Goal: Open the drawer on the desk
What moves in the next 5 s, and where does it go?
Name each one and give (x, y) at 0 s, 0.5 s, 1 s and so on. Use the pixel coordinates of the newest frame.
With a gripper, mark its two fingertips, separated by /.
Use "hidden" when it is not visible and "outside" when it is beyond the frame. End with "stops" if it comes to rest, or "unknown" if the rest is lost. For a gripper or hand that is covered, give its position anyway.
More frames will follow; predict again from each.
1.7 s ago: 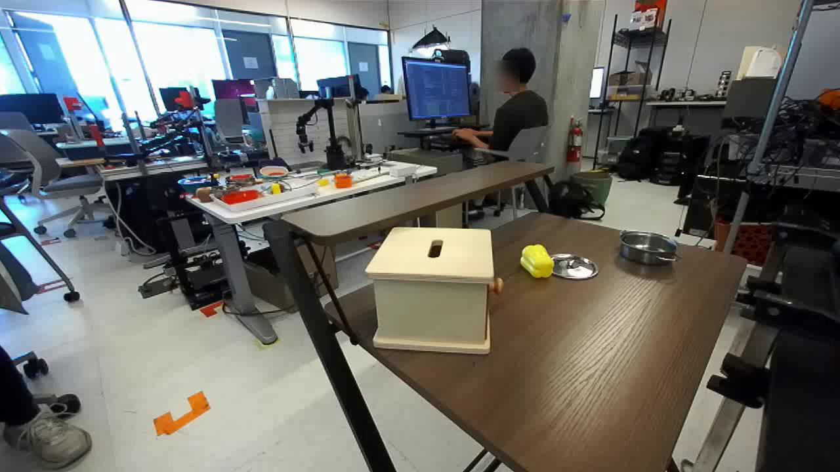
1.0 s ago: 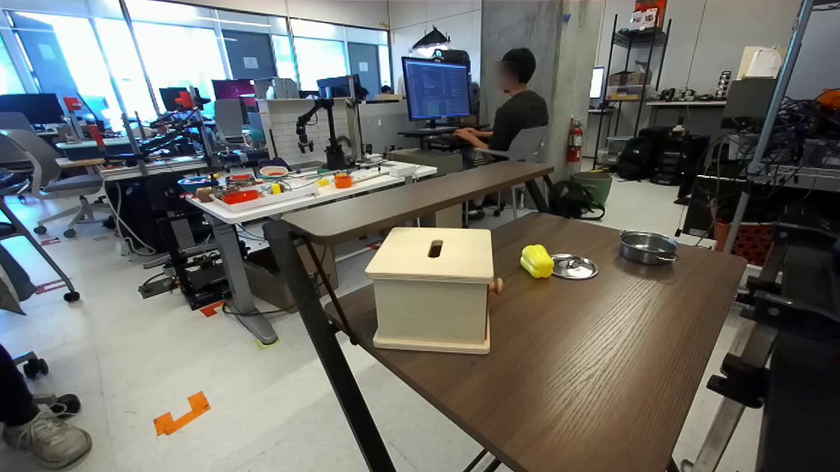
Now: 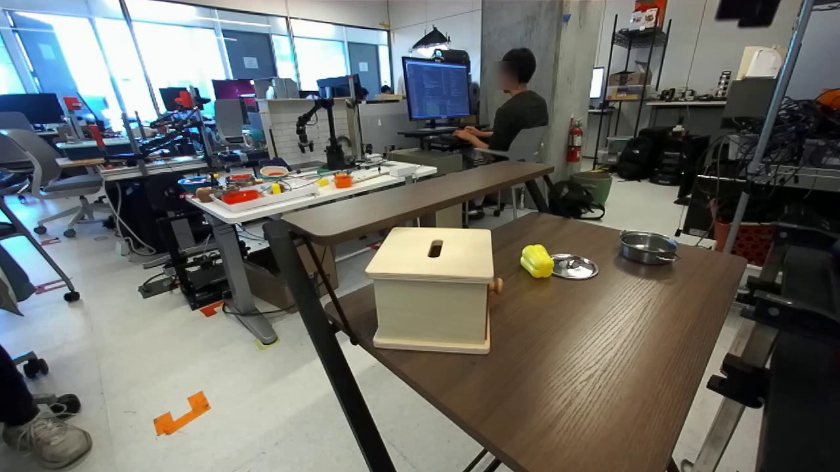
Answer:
gripper: (752, 25)/(734, 19) (677, 159)/(670, 174) (629, 220)/(630, 244) (586, 251)/(587, 283) (558, 266)/(561, 302) (535, 263)/(533, 298) (517, 272)/(514, 307) (501, 277)/(496, 312) (498, 295)/(497, 311) (503, 306)/(503, 309) (519, 315)/(519, 318)

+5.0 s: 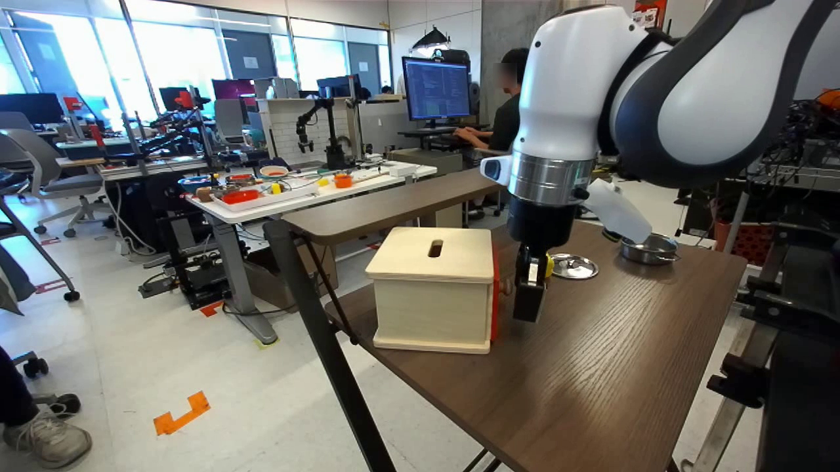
wooden drawer with red front: (448, 288) (448, 288) (448, 288) (448, 288) (448, 288) (447, 288) (446, 288) (445, 288) (447, 288) (460, 289) (478, 290)
gripper: (519, 315)/(519, 318) (527, 297)/(527, 312) (520, 252)/(517, 282) (522, 258)/(520, 292) (524, 266)/(523, 300) (519, 282)/(517, 311) (507, 290)/(505, 300) (504, 290)/(502, 300) (506, 290)/(504, 301) (517, 291)/(516, 301) (536, 293)/(536, 303)

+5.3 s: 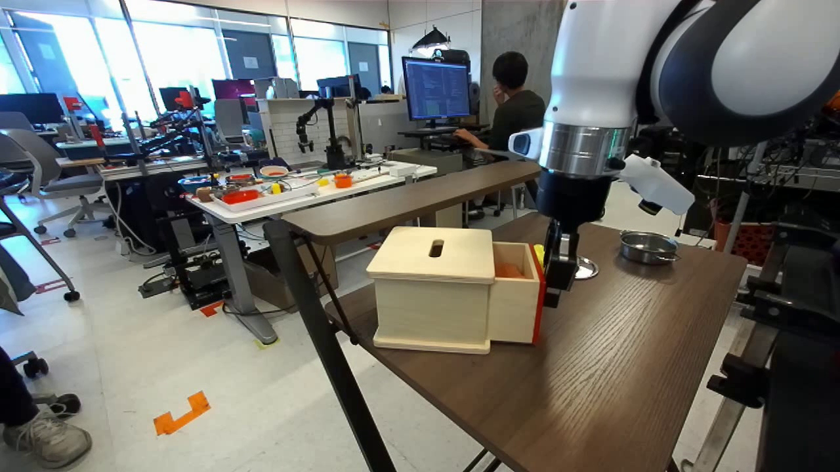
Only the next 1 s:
gripper: (547, 293)/(547, 304) (560, 294)/(561, 304) (570, 294)/(571, 309)

